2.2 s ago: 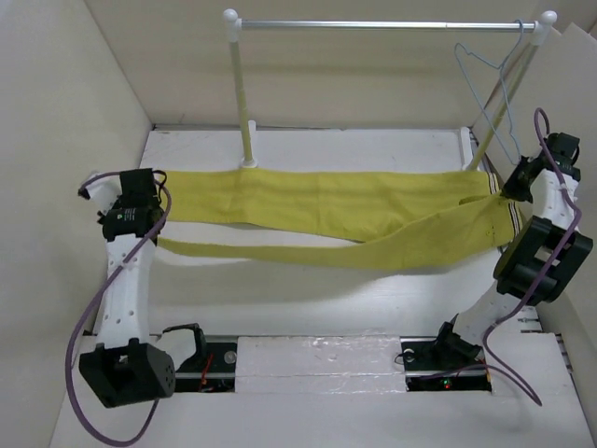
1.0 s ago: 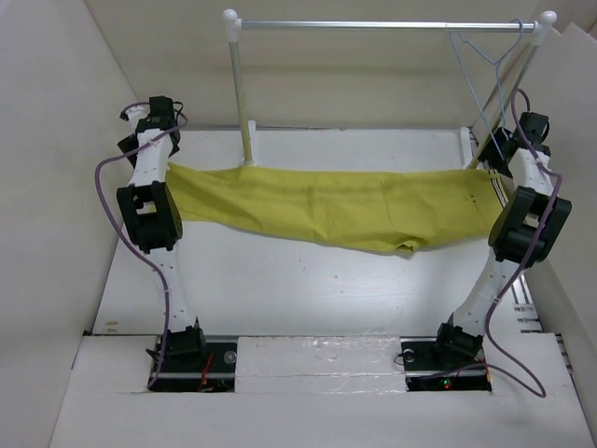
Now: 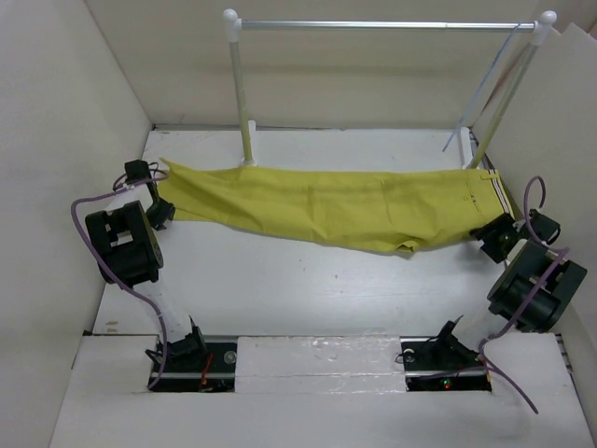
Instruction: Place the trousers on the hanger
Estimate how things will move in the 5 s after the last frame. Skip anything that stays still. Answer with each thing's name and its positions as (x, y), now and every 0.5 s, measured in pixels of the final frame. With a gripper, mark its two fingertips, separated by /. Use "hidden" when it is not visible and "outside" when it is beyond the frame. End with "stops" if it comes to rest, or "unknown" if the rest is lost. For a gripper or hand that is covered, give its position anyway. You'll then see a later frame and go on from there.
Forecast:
yellow trousers: (340, 205) (341, 209) (343, 223) (337, 217) (343, 217) (343, 219) (336, 231) (336, 231) (336, 231) (334, 231) (327, 230)
blue wire hanger: (479, 93) (482, 95) (483, 90) (488, 93) stops
robot's left gripper: (164, 227)/(170, 220) (158, 221)/(159, 219) (138, 255)/(140, 252) (161, 232)/(170, 220) (165, 219)/(168, 215) (161, 221)/(163, 219) (142, 252)/(150, 243) (155, 242)/(163, 232) (164, 233)/(166, 231) (149, 229)/(150, 227) (142, 261)/(145, 257)
robot's right gripper: (473, 233)/(483, 246) (472, 227)/(473, 228) (484, 248)/(493, 258) (450, 207)/(466, 215) (471, 204)/(489, 215) (356, 231)/(371, 226) (330, 242)/(344, 233) (324, 242)/(336, 232) (320, 253)/(331, 242) (326, 251)/(337, 241) (334, 248)/(346, 238)

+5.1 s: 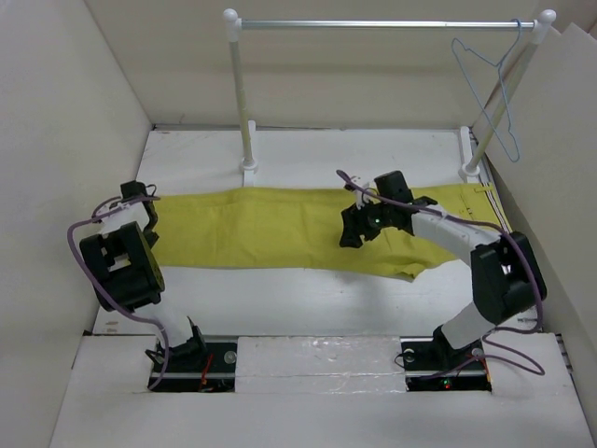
yellow trousers: (326, 230) (326, 230) (326, 230) (323, 229) (312, 229) (323, 231) (337, 237) (320, 247) (295, 246) (271, 244) (261, 254)
blue wire hanger: (491, 90) (487, 90) (489, 91) (483, 91) (485, 92) (497, 96) (500, 97) (489, 90) (488, 89) (492, 90) (494, 91)
robot's left gripper: (135, 265)/(144, 254) (260, 177)/(262, 176) (311, 232)/(313, 232) (293, 243)/(296, 243) (282, 245)/(285, 245) (284, 261)/(286, 261) (337, 253)/(339, 253) (361, 286)/(364, 286) (290, 200)/(293, 199) (118, 169)/(121, 162) (200, 215)/(216, 203)
robot's right gripper: (340, 244)/(353, 234) (415, 223)/(415, 223) (473, 242)/(487, 263) (489, 225)/(494, 246) (443, 209)/(444, 210) (426, 177)/(428, 177) (479, 156)/(481, 156) (438, 158)/(440, 158) (321, 165)/(322, 164) (169, 215)/(185, 194) (300, 220)/(300, 220)

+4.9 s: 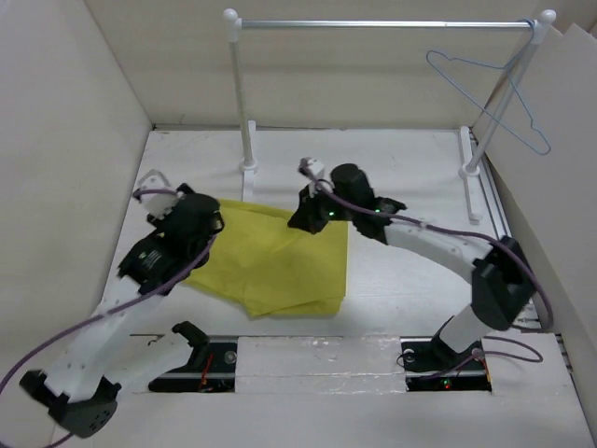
robot's left gripper: (189, 215)/(205, 202) (199, 226)/(210, 215) (170, 231)/(177, 218) (213, 178)/(226, 170) (230, 216)/(241, 213) (223, 226)/(233, 222) (212, 228)/(221, 223) (240, 217)/(249, 212) (217, 231)/(224, 225) (277, 181)/(279, 180) (296, 218)/(301, 218)
robot's right gripper: (287, 225)/(287, 225) (331, 264)/(345, 254) (345, 262)/(345, 262) (345, 232)/(351, 229) (295, 216)/(302, 206) (290, 220)/(290, 220) (284, 198)/(291, 189) (333, 222)/(333, 222) (348, 256)/(348, 256) (418, 88)/(418, 88) (535, 97)/(570, 98)

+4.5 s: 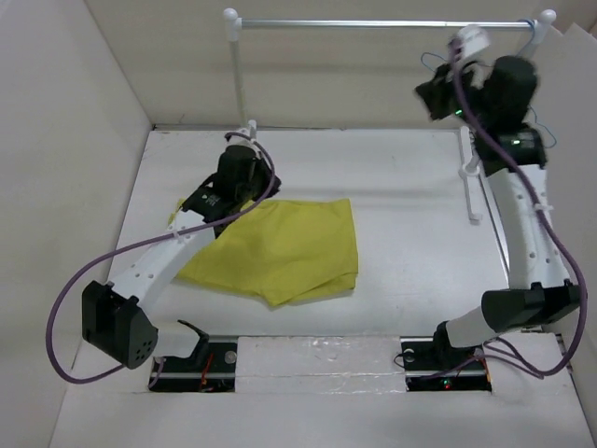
blue wire hanger: (495, 89) (495, 88) (493, 87) (474, 86) (443, 101) (398, 168) (388, 187) (382, 204) (377, 221) (379, 248) (374, 252)
robot's left gripper: (277, 181)/(279, 180) (296, 218)/(301, 218) (301, 225)/(306, 225) (306, 213)/(320, 215) (331, 169)/(347, 171) (362, 164)/(383, 163) (369, 164)/(390, 163) (372, 172)/(383, 171) (366, 192)/(369, 191) (367, 213)/(369, 213) (357, 218)/(359, 217)
robot's right gripper: (418, 88)/(418, 88) (535, 98)/(570, 98) (500, 118)/(510, 117) (474, 101)/(474, 101) (452, 139)/(452, 139) (414, 191)/(414, 191) (400, 214)/(400, 214) (392, 225)/(392, 225) (386, 243)/(399, 236) (371, 244)/(390, 224) (371, 240)/(376, 234)

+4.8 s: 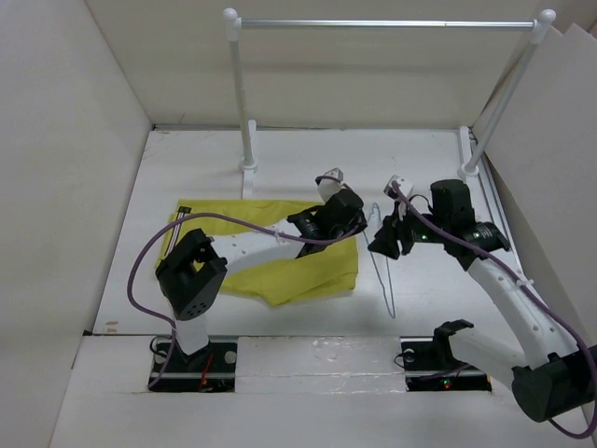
yellow trousers: (262, 248) (262, 248) (262, 248) (271, 249) (321, 246) (325, 245) (326, 244) (325, 236) (320, 224) (327, 206) (319, 179)
blue wire hanger: (376, 253) (370, 250) (364, 248) (357, 249) (335, 243) (329, 242) (327, 239) (330, 221) (326, 204) (327, 180) (344, 133)
robot's left gripper: (363, 220)/(365, 219) (350, 220)/(352, 219) (345, 223)/(347, 222) (338, 222)/(340, 221) (320, 217)/(322, 216) (308, 216)/(310, 216) (317, 205)/(320, 204) (324, 184)/(327, 184) (319, 157)/(322, 157) (332, 129)/(338, 129) (330, 74)/(359, 75)
robot's right gripper: (368, 246)/(374, 236) (366, 237)/(366, 237) (351, 242)/(362, 239) (358, 244)/(358, 244) (407, 222)/(407, 222) (411, 223)/(411, 223) (399, 212)/(413, 214) (336, 219)/(354, 206) (315, 225)/(326, 219) (316, 207)/(316, 207) (343, 155)/(343, 155)

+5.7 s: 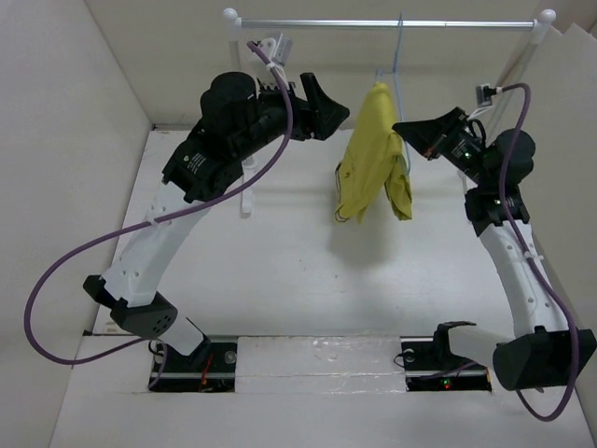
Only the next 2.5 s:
yellow trousers: (374, 156) (443, 129) (450, 143) (455, 140) (453, 139) (451, 138)
blue wire hanger: (396, 112) (473, 92) (487, 97) stops
robot's left gripper: (319, 105)/(347, 109) (315, 144)/(342, 148) (313, 149)/(340, 153) (310, 160)/(338, 165) (294, 149)/(332, 151) (222, 187)/(256, 175)
robot's right gripper: (397, 121)/(397, 121) (466, 95)/(466, 95) (482, 99)/(482, 99) (482, 109)/(490, 116) (504, 91)/(531, 100) (392, 193)/(419, 172)

